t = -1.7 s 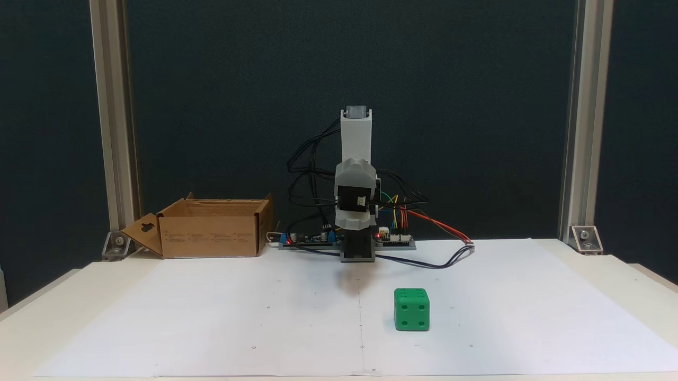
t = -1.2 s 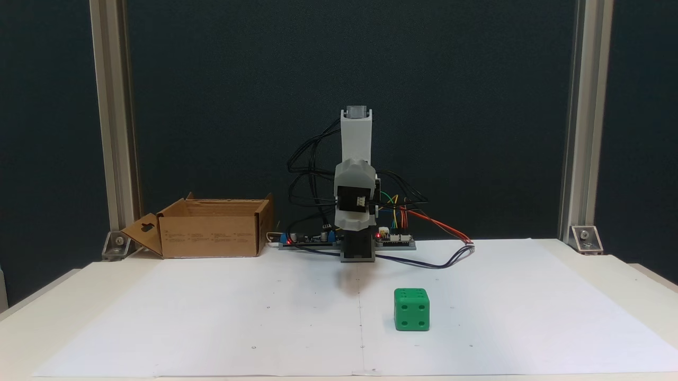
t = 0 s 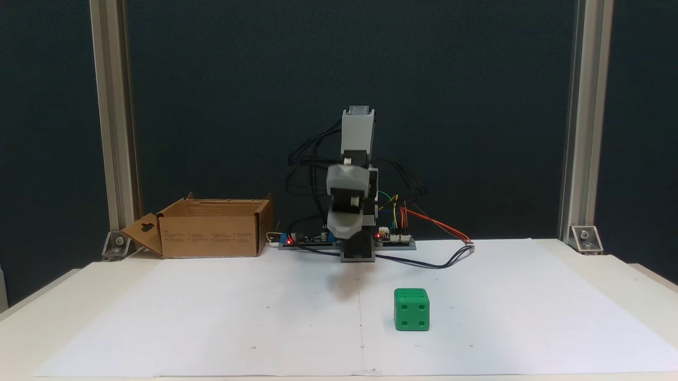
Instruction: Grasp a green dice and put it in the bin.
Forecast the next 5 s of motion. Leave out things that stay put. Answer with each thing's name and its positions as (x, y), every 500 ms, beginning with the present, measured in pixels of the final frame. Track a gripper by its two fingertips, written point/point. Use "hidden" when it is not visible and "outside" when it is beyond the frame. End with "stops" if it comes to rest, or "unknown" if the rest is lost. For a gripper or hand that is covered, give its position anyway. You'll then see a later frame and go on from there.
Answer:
gripper: (348, 164)/(346, 211) (343, 192)/(345, 224) (362, 187)/(366, 203) (372, 178)/(378, 191) (373, 197)/(382, 202) (409, 210)/(411, 213) (411, 230)/(413, 228) (414, 267)/(415, 256) (409, 276)/(413, 263) (408, 284)/(413, 269) (409, 306)/(413, 289)

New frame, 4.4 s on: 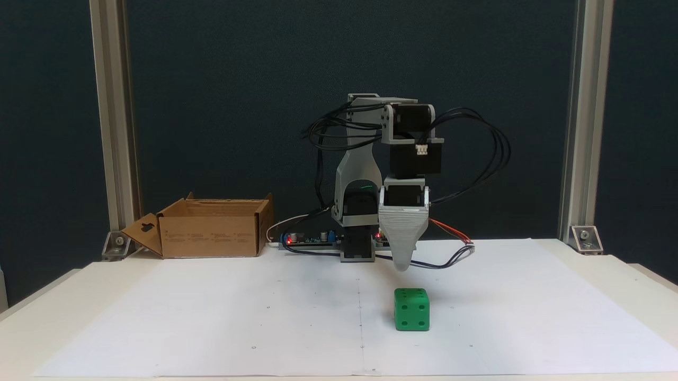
green dice: (412, 309) (412, 309) (412, 309) (412, 309) (412, 309) (411, 309) (411, 309) (407, 287) (403, 266) (356, 236) (280, 201)
gripper: (408, 283)/(412, 269) (410, 303)/(414, 286) (411, 328)/(414, 307) (411, 344)/(415, 321) (411, 348)/(415, 324) (408, 348)/(412, 325) (412, 345)/(414, 329) (415, 338)/(416, 326) (411, 307)/(412, 296) (385, 252)/(390, 246) (285, 195)/(299, 196)

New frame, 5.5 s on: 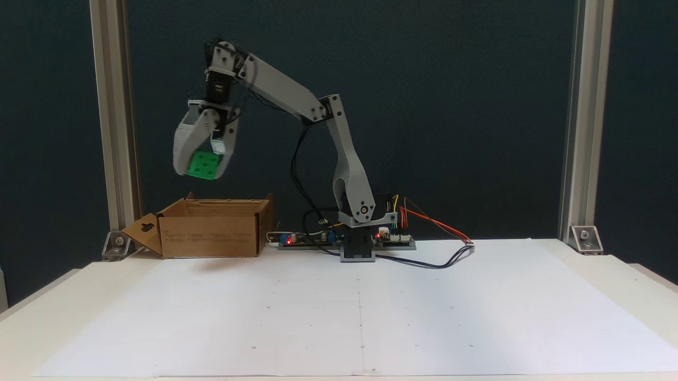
gripper: (178, 171)/(197, 175) (193, 181)/(209, 183) (204, 207)/(226, 205) (169, 168)/(206, 174) (205, 118)/(241, 141) (340, 148)/(347, 174) (353, 186)/(357, 218) (359, 162)/(362, 208) (359, 166)/(361, 214) (341, 144)/(341, 191) (349, 145)/(349, 192)

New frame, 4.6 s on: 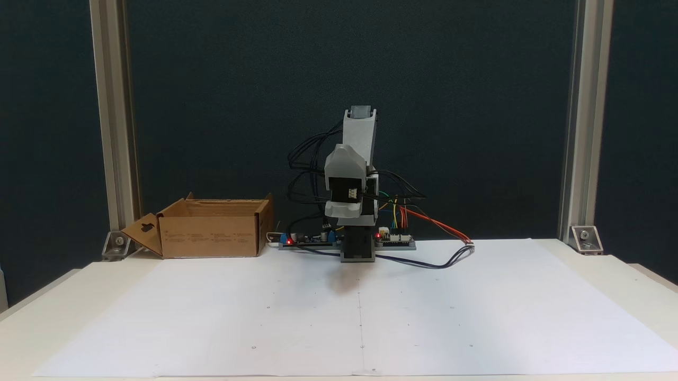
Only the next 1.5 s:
gripper: (343, 143)/(342, 190) (350, 146)/(351, 192) (363, 145)/(364, 192) (363, 145)/(364, 192)

